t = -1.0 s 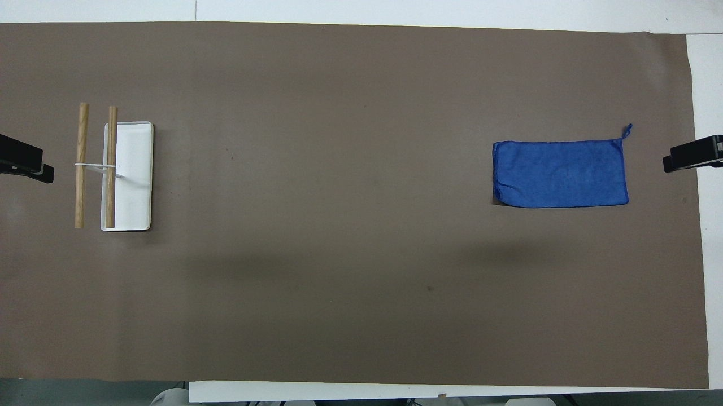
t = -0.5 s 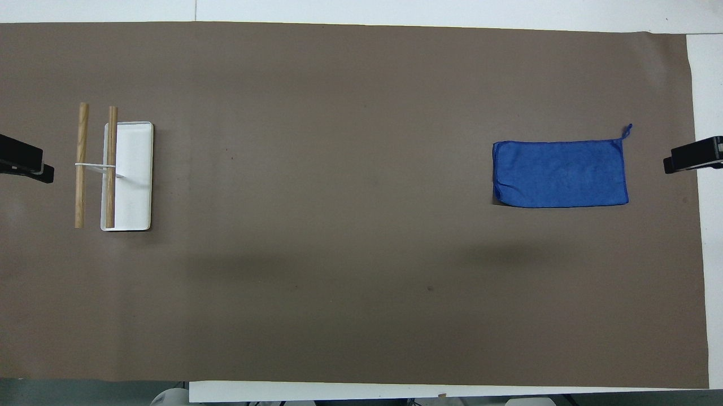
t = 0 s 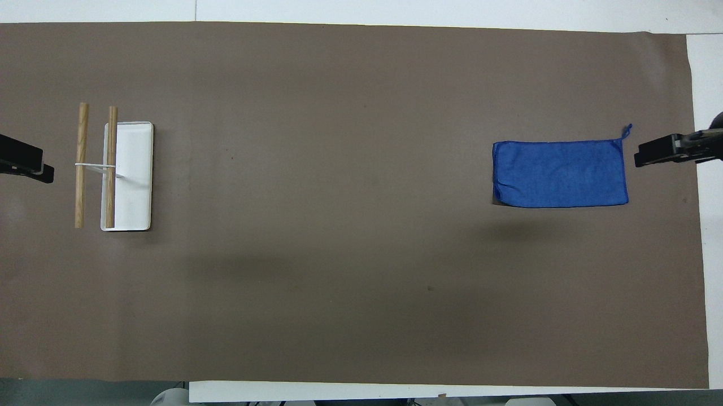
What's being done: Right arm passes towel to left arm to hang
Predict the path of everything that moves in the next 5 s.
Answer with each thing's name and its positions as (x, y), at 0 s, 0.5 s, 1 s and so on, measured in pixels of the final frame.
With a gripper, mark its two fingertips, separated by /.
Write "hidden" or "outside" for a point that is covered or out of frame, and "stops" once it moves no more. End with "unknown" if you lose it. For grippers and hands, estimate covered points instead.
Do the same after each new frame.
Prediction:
blue towel: (560, 174) (560, 174) (560, 174) (560, 174) (554, 173) (515, 171) (407, 167) (292, 158) (260, 152) (243, 149) (237, 147)
robot's left gripper: (46, 175)/outside (46, 175)/outside (46, 175)/outside (46, 175)/outside (46, 175)/outside (27, 143)/outside (70, 98)/(70, 159) (148, 117)/(165, 171) (191, 136)/(207, 187) (210, 131)/(228, 183) (219, 140)/(227, 158)
robot's right gripper: (693, 156)/(637, 159) (627, 154)/(584, 161) (601, 162)/(564, 169) (592, 164)/(565, 170) (579, 166)/(577, 167) (534, 163)/(531, 163) (417, 153)/(415, 151) (303, 141)/(303, 137) (276, 132)/(276, 128) (257, 130)/(257, 126) (253, 127)/(253, 123)

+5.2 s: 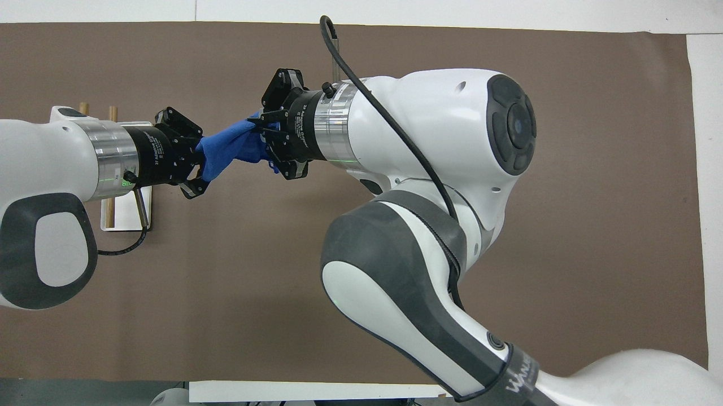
blue towel: (235, 147) (241, 148) (225, 148) (168, 150) (129, 152) (99, 144) (88, 136) (94, 144) (105, 148) stops
robot's left gripper: (222, 147)/(223, 149) (221, 147)/(221, 148) (204, 137)/(205, 138) (130, 128)/(130, 129) (95, 131)/(95, 132) (39, 106)/(39, 107) (15, 106)/(15, 107) (38, 137)/(38, 138) (21, 135)/(15, 157) outside (21, 170)/outside
robot's right gripper: (253, 127)/(253, 123) (253, 127)/(253, 123) (265, 147)/(255, 96) (367, 136)/(329, 100) (543, 133)/(497, 127) (652, 163)/(598, 159) (675, 163)/(619, 162) stops

